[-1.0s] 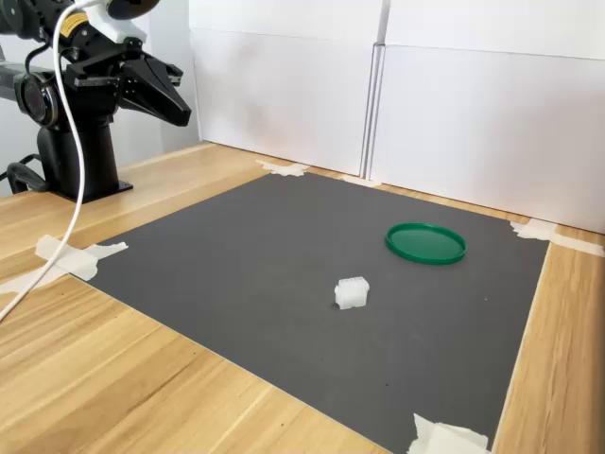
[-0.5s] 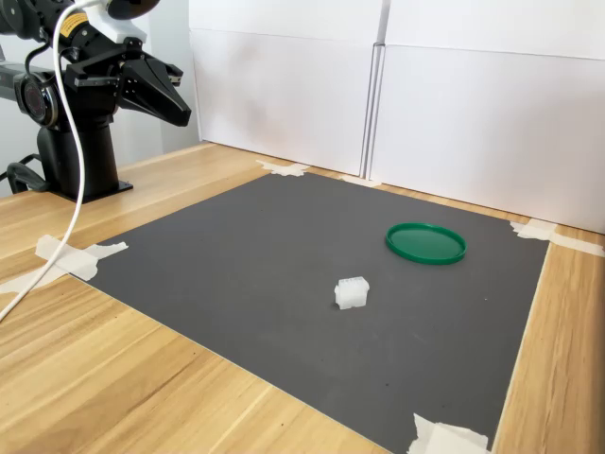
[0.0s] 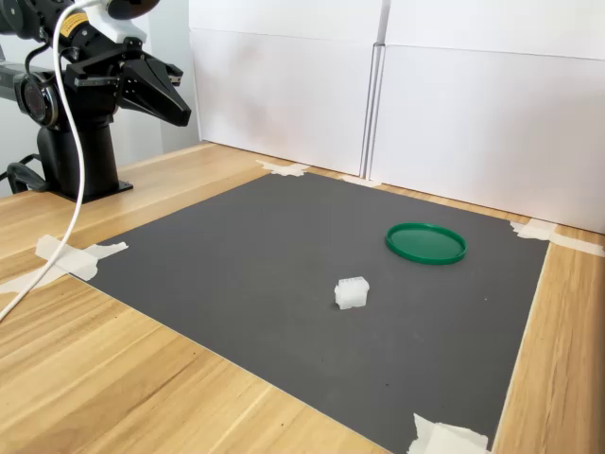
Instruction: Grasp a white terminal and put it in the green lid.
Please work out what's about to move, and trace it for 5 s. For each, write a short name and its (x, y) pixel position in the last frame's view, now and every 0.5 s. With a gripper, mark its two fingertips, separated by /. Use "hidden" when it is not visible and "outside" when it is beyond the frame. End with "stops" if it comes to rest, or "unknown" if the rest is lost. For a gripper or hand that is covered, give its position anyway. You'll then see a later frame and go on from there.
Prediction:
black robot gripper: (183, 122)/(187, 118) (204, 79)/(207, 75) (245, 63)/(248, 59) (299, 65)/(303, 61) (337, 81)/(338, 78) (362, 106)/(359, 103) (366, 155)/(352, 146) (377, 205)/(350, 186) (384, 253)/(346, 224) (374, 294)/(339, 259) (362, 307)/(342, 284)

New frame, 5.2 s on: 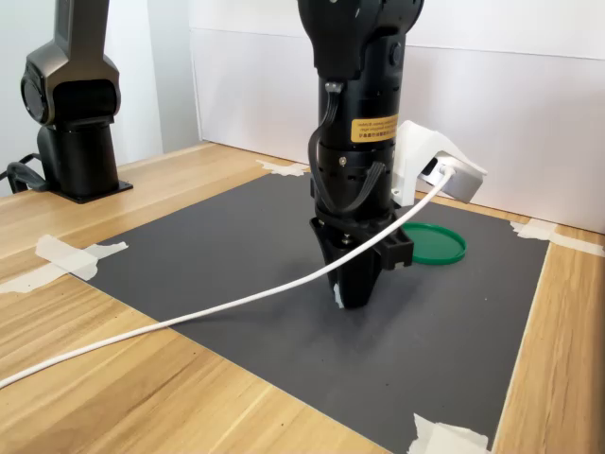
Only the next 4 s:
white terminal block: (351, 292) (373, 233) (404, 221) (421, 221) (420, 231) stops
black robot gripper: (356, 305)/(345, 291) (380, 244)/(370, 234) (410, 231)/(400, 222) (430, 227)/(417, 218) (447, 206)/(425, 197) (468, 167)/(439, 162) outside (155, 30)/(148, 28) (150, 122)/(154, 120)

